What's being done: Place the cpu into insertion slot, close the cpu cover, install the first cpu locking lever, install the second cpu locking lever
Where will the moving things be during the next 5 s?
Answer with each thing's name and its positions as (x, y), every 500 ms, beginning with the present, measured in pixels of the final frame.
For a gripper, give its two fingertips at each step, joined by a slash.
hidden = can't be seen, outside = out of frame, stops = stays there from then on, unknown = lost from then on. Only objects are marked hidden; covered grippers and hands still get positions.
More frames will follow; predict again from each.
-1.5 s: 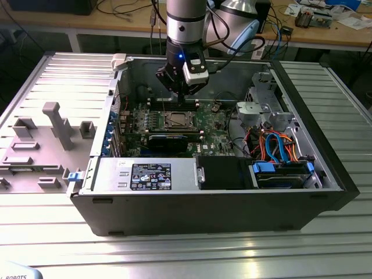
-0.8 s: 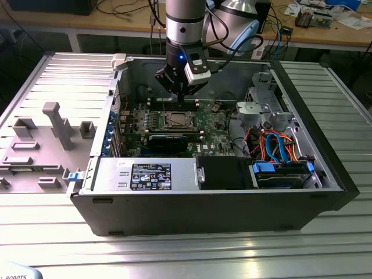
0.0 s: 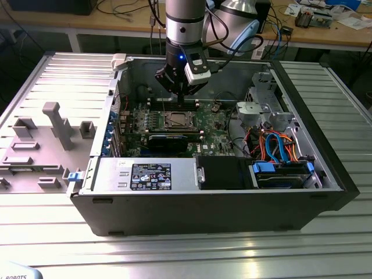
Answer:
gripper: (181, 104)/(180, 104) (181, 104)/(180, 104) (181, 104)/(180, 104) (176, 104)/(176, 104) (175, 105)/(175, 105) (168, 105)/(168, 105) (162, 105)/(161, 105) (158, 104)/(158, 104) (158, 99)/(158, 99) (162, 98)/(162, 98) (165, 99)/(165, 99)

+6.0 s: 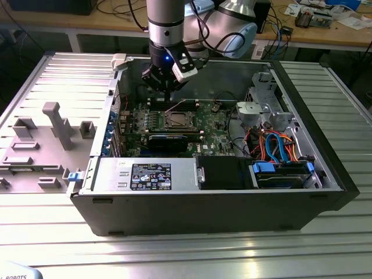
gripper: (168, 101)/(167, 101) (169, 102)/(168, 102) (169, 102)/(169, 102) (170, 102)/(170, 102) (171, 102)/(171, 102) (173, 103)/(173, 103) (174, 103)/(174, 103) stops

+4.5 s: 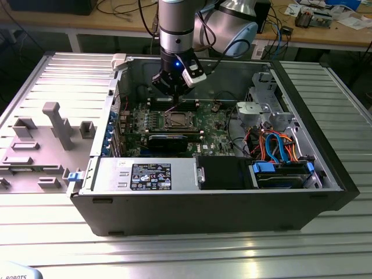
gripper: (176, 104)/(175, 104) (176, 104)/(176, 104) (177, 104)/(176, 104) (178, 105)/(178, 105) (179, 105)/(179, 105) (180, 105)/(180, 105) (181, 106)/(181, 106) (182, 106)/(182, 106) stops

